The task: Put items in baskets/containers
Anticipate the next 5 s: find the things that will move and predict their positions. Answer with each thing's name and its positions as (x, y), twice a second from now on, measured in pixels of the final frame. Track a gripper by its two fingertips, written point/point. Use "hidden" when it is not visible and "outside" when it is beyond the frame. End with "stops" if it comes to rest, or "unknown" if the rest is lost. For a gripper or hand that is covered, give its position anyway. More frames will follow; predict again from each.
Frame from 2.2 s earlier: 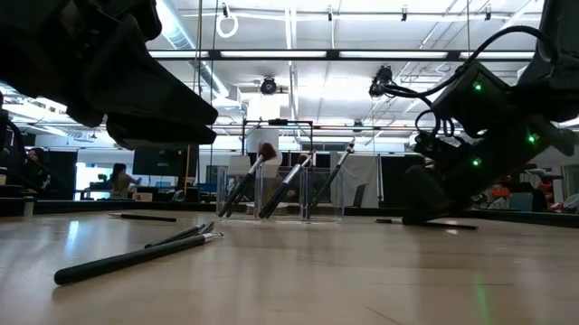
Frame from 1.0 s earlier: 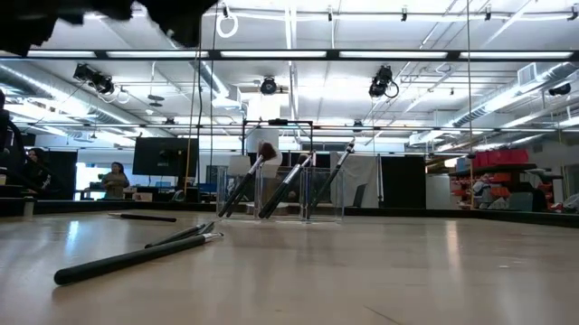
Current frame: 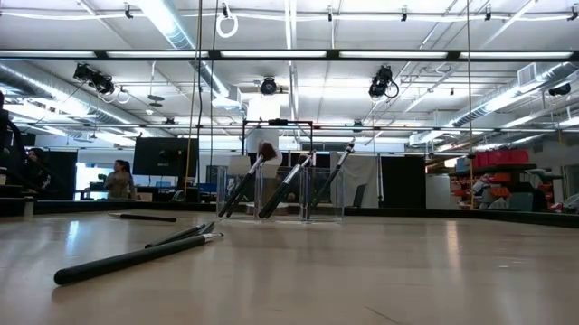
black makeup brush with dark bristles: hidden hidden hidden (261, 68) (242, 116) (226, 157) (223, 171) stops
robot's left gripper: outside outside outside (243, 48)/(243, 47) (224, 107)/(225, 107) (231, 113)/(232, 111) (243, 113)/(247, 110) (176, 106)/(170, 100) (230, 124)/(230, 124) (201, 101)/(201, 101) (210, 144)/(210, 144)
robot's right gripper: outside outside outside (355, 81)/(359, 101) (353, 79)/(356, 97) (350, 72)/(353, 91) (346, 68)/(349, 86) (342, 67)/(347, 84) stops

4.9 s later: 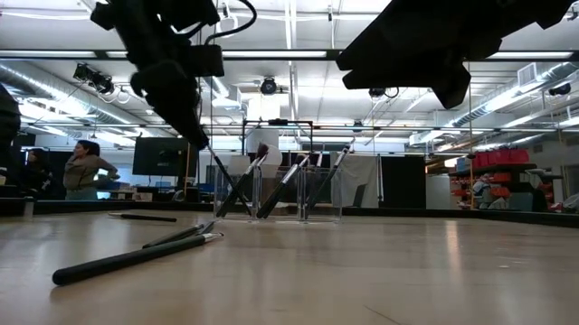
thin black makeup brush: (142, 217) (142, 217) (142, 217) (142, 217) (142, 217) (142, 217) (142, 217) (139, 217) (129, 217) (110, 218) (78, 219)
robot's left gripper: (201, 146)/(200, 146) (219, 145)/(219, 145) (242, 123)/(242, 123) (135, 125)/(135, 125) (95, 191)/(97, 191) (109, 203)/(133, 194) (118, 215)/(143, 210) (141, 215)/(164, 213) (142, 223)/(154, 223) (139, 225)/(139, 225) (119, 224)/(120, 223)
robot's right gripper: (339, 67)/(345, 83) (340, 66)/(346, 82) (340, 66)/(346, 82) (339, 67)/(345, 83) (313, 107)/(319, 125) (310, 101)/(316, 117) (310, 100)/(315, 116) (310, 99)/(315, 115) (311, 98)/(316, 115) (319, 93)/(323, 111) (320, 88)/(324, 107)

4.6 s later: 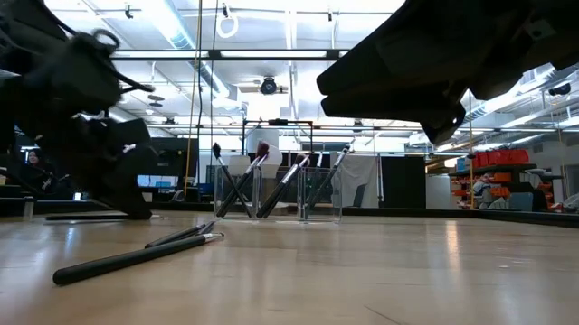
thin black makeup brush: (104, 218) (72, 220) (63, 221) (59, 222) (61, 222) (65, 188) (115, 73) (141, 47) (142, 48) (195, 31) (248, 14)
robot's left gripper: (135, 226)/(136, 226) (117, 222)/(118, 222) (116, 222)/(118, 221) (78, 227)/(69, 230) (76, 234)/(76, 234) (112, 190)/(112, 189) (156, 48)/(155, 46) (160, 39)/(159, 36) (161, 39)/(159, 36) (161, 39)/(160, 37) (166, 76)/(154, 60)
robot's right gripper: (321, 91)/(325, 110) (318, 86)/(322, 105) (315, 84)/(319, 104) (312, 86)/(317, 105) (306, 84)/(312, 103) (285, 84)/(294, 103) (225, 33)/(245, 69) (164, 14)/(189, 42) (171, 23)/(174, 27) (161, 9)/(172, 25) (231, 24)/(232, 25)

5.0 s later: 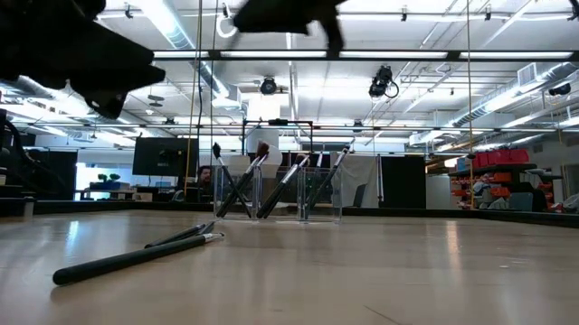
thin black makeup brush: (248, 14) (255, 75) (262, 135) (273, 174) (289, 178) (289, 178) (289, 178) (289, 178) (289, 178) hidden hidden
black makeup brush with tapered silver tip: (138, 257) (138, 257) (138, 257) (138, 257) (138, 257) (138, 257) (138, 257) (138, 257) (138, 257) (145, 257) (168, 264)
black and silver makeup brush: (175, 237) (175, 237) (175, 237) (175, 237) (175, 237) (175, 237) (175, 237) (175, 237) (175, 237) (191, 237) (235, 235)
black and silver makeup brush: (199, 233) (199, 233) (199, 233) (199, 233) (199, 233) (199, 233) (199, 233) (199, 233) (199, 233) (214, 232) (257, 231)
robot's left gripper: (166, 76)/(154, 60) (166, 90)/(151, 68) (168, 95)/(156, 76) (168, 95)/(156, 76) (169, 96)/(158, 76) (169, 96)/(158, 75) (166, 96)/(154, 73) stops
robot's right gripper: (231, 24)/(232, 25) (279, 107)/(280, 108) (266, 140)/(268, 140) (265, 146)/(276, 151) (270, 59)/(283, 68) (192, 114)/(211, 127) (199, 185)/(230, 193) (208, 197)/(230, 202) (182, 198)/(204, 203) (212, 227)/(236, 227) (244, 234)/(256, 232)

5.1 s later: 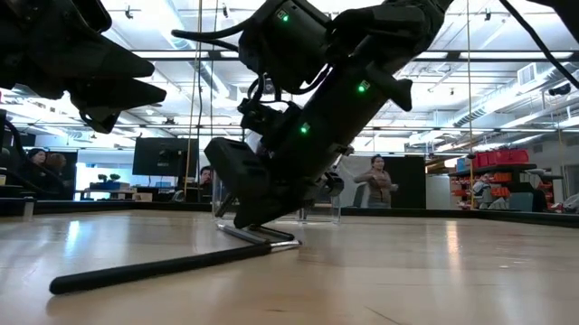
black makeup brush with tapered silver tip: (174, 265) (244, 276) (314, 287) (384, 298) hidden hidden hidden hidden hidden hidden hidden
black and silver makeup brush: (244, 235) (256, 235) (268, 235) (280, 235) (281, 235) (281, 235) (280, 235) (279, 235) (280, 234) (282, 234) (308, 235)
robot's left gripper: (166, 96)/(154, 73) (166, 96)/(154, 73) (164, 74)/(144, 49) outside outside outside outside outside outside (127, 66)/(120, 64) (174, 116)/(143, 110)
robot's right gripper: (245, 238)/(257, 236) (270, 261)/(272, 260) (281, 172)/(282, 172) outside outside outside outside (236, 14)/(249, 35) (252, 125)/(276, 137) (258, 240)/(276, 237) (295, 245)/(296, 245)

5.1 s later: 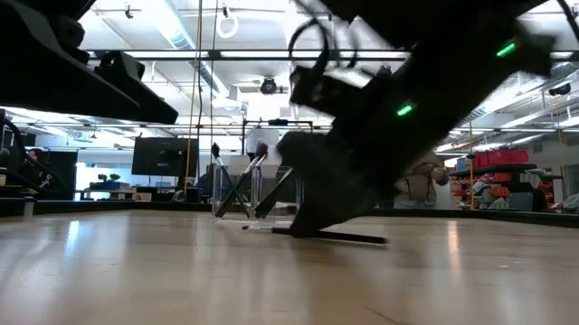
black and silver makeup brush: (315, 235) hidden hidden hidden hidden (236, 61) (238, 97) (235, 144) (233, 165) stops
robot's left gripper: (177, 118)/(138, 113) outside outside outside outside (232, 7)/(232, 5) (247, 83)/(247, 82) (246, 129)/(247, 128) (248, 138)/(250, 133) (256, 81)/(255, 67) (225, 65)/(216, 52)
robot's right gripper: (297, 236)/(298, 236) outside outside outside outside outside outside outside outside outside outside

